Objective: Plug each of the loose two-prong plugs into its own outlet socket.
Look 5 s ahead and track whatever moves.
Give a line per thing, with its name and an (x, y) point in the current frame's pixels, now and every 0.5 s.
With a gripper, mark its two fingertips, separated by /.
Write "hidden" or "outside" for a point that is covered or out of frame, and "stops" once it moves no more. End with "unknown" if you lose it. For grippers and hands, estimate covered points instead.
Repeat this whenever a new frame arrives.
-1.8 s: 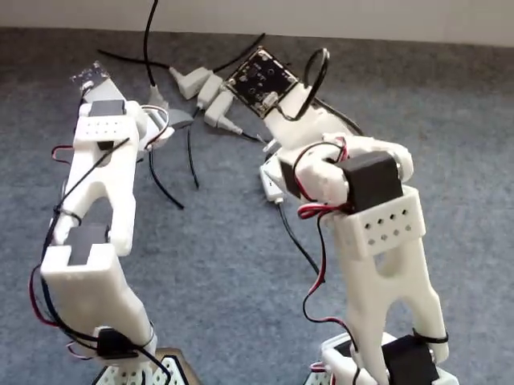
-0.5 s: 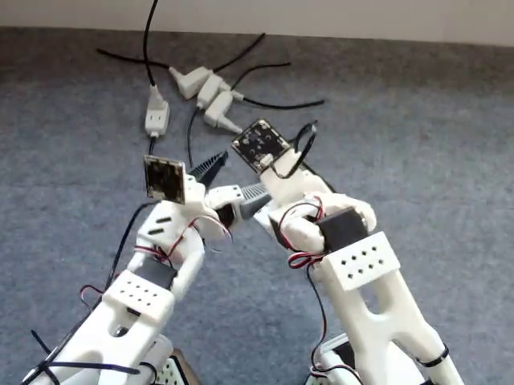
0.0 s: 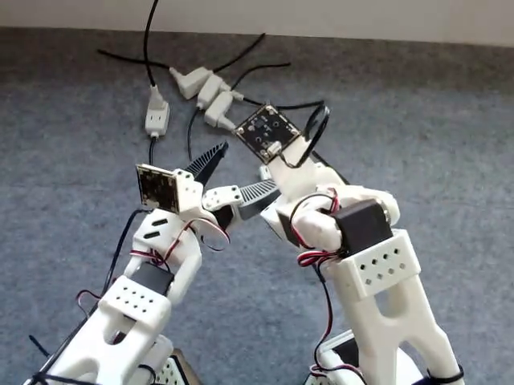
white two-prong plug with black cord: hidden hidden hidden hidden hidden hidden hidden hidden hidden (273, 178) (260, 177)
left gripper: (227, 142)/(284, 181) (220, 136)/(283, 173) (220, 137)/(283, 173) (145, 141)/(200, 132) (131, 131)/(169, 111) (131, 131)/(169, 111) (131, 131)/(169, 111) (131, 131)/(169, 111) (131, 131)/(169, 111) (135, 131)/(174, 112) (158, 130)/(199, 116)
right gripper: (279, 198)/(290, 191) (285, 192)/(296, 185) (285, 192)/(296, 185) (295, 178)/(307, 173) (282, 172)/(294, 168) (281, 172)/(293, 168) (284, 162)/(296, 158) (291, 159)/(303, 156) (283, 170)/(295, 166) (275, 170)/(287, 166) (267, 179)/(278, 174)

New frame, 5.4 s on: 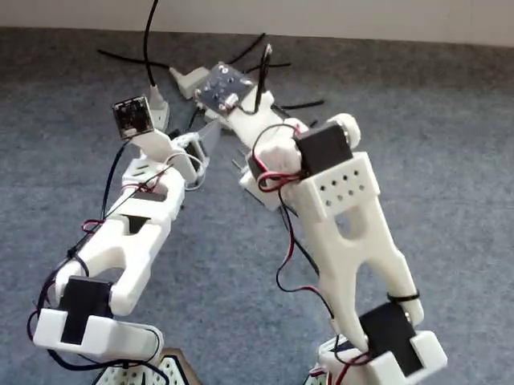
white two-prong plug with black cord: (250, 176) (266, 197) (267, 197) (284, 230) (262, 261) stops
left gripper: (177, 130)/(219, 119) (204, 120)/(243, 135) (226, 128)/(259, 145) (245, 141)/(276, 167) (214, 132)/(258, 129) (201, 160)/(243, 164) (226, 196)/(270, 200) (241, 226)/(286, 229) (244, 256)/(286, 252) (245, 262)/(284, 260) (252, 266)/(285, 269)
right gripper: (260, 187)/(271, 180) (275, 206)/(285, 199) (274, 197)/(288, 189) (275, 176)/(308, 160) (302, 178)/(337, 168) (377, 194)/(414, 194) (373, 222)/(411, 222) (369, 242)/(407, 242) stops

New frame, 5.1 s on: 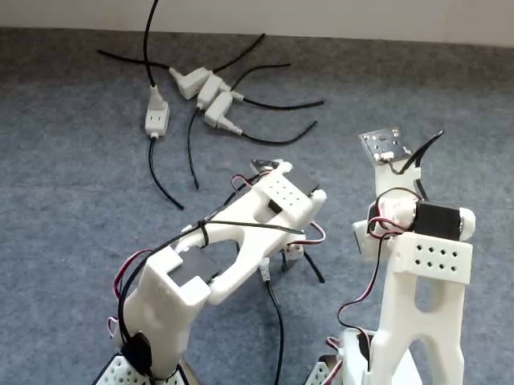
white two-prong plug with black cord: (262, 261) (262, 261) hidden hidden hidden hidden hidden hidden (258, 162) (268, 174) hidden
left gripper: (253, 266)/(285, 270) (255, 266)/(285, 271) (265, 270)/(275, 272) (246, 230)/(257, 232) (228, 189)/(239, 191) (219, 160)/(231, 163) (237, 166)/(250, 169) (244, 162)/(258, 164) (255, 168)/(268, 171) (264, 183)/(275, 188) (262, 186)/(272, 192)
right gripper: (369, 244)/(407, 244) (369, 244)/(407, 244) (369, 246)/(407, 246) (369, 246)/(406, 246) (368, 246)/(405, 246) (367, 245)/(405, 245) (362, 238)/(400, 236) (354, 224)/(392, 217) (319, 204)/(357, 190) (268, 187)/(303, 165) (251, 182)/(282, 163)

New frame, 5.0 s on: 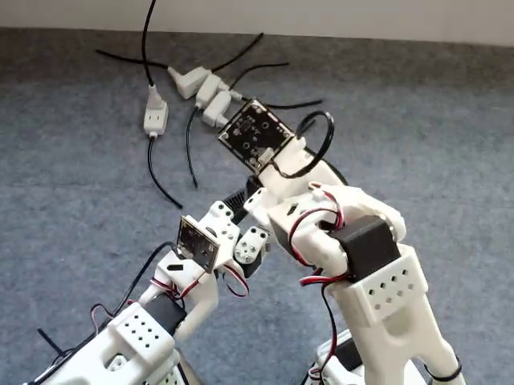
white two-prong plug with black cord: hidden hidden hidden hidden (287, 172) (272, 164) (263, 178) hidden hidden hidden hidden
left gripper: (262, 186)/(272, 192) (271, 191)/(282, 198) (281, 196)/(291, 202) (280, 195)/(290, 201) (274, 183)/(285, 187) (258, 174)/(268, 177) (251, 183)/(262, 187) (235, 160)/(242, 167) (234, 150)/(239, 158) (214, 160)/(219, 169) (150, 185)/(155, 194)
right gripper: (251, 182)/(282, 163) (271, 169)/(299, 152) (286, 172)/(306, 156) (285, 170)/(304, 155) (309, 148)/(341, 128) (389, 171)/(438, 156) (422, 246)/(459, 260) (407, 293)/(441, 308) (404, 296)/(437, 310) (385, 268)/(421, 279) (339, 231)/(377, 234)

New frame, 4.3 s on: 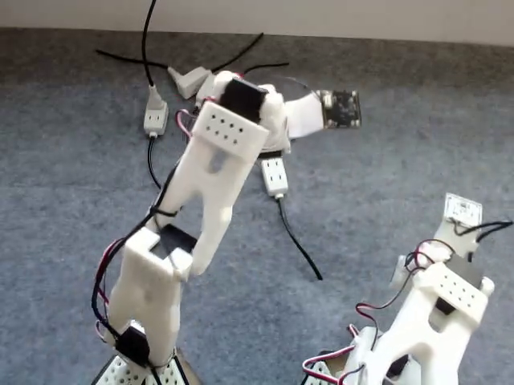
white outlet socket with black cord: (275, 178) (275, 178) (275, 178) (246, 188) (210, 201) hidden hidden hidden hidden (207, 168) (219, 186)
left gripper: (239, 150)/(244, 159) (176, 175)/(181, 184) (112, 200)/(117, 209) (95, 204)/(100, 214) (90, 204)/(95, 213) (90, 204)/(95, 213) (90, 204)/(95, 213) (90, 204)/(95, 213) (90, 204)/(95, 213) (95, 201)/(100, 210) (118, 186)/(124, 195)
right gripper: (404, 282)/(438, 298) (358, 246)/(395, 252) (311, 209)/(351, 206) (266, 206)/(304, 194) (222, 212)/(255, 190) (220, 212)/(251, 191) (218, 212)/(247, 191) (212, 213)/(235, 196) (203, 205)/(223, 194) (202, 167)/(226, 166) (213, 165)/(244, 168)

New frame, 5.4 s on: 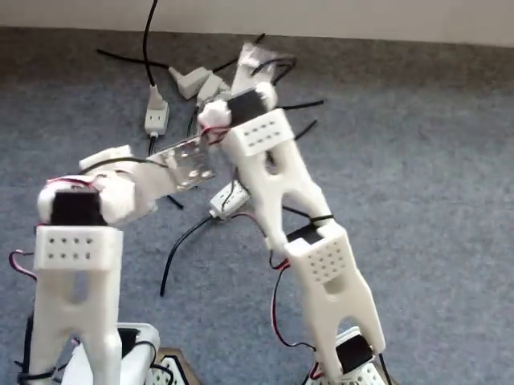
white two-prong plug with black cord: hidden (211, 124) (208, 127) (206, 128) hidden hidden hidden (214, 137) (209, 150) (216, 169) (222, 187)
left gripper: (137, 175)/(144, 183) (187, 143)/(198, 147) (196, 141)/(206, 144) (195, 145)/(206, 148) (198, 146)/(209, 149) (201, 147)/(211, 151) (202, 147)/(212, 151) (200, 146)/(212, 149) (197, 145)/(207, 148) (201, 158)/(212, 160) (206, 170)/(216, 171)
right gripper: (222, 164)/(259, 169) (321, 78)/(364, 87) (276, 60)/(319, 59) (223, 70)/(263, 59) (214, 94)/(248, 83) (204, 118)/(233, 106) (220, 91)/(255, 77) (245, 56)/(288, 42) (275, 44)/(321, 33) (292, 41)/(339, 31) (310, 37)/(358, 29)

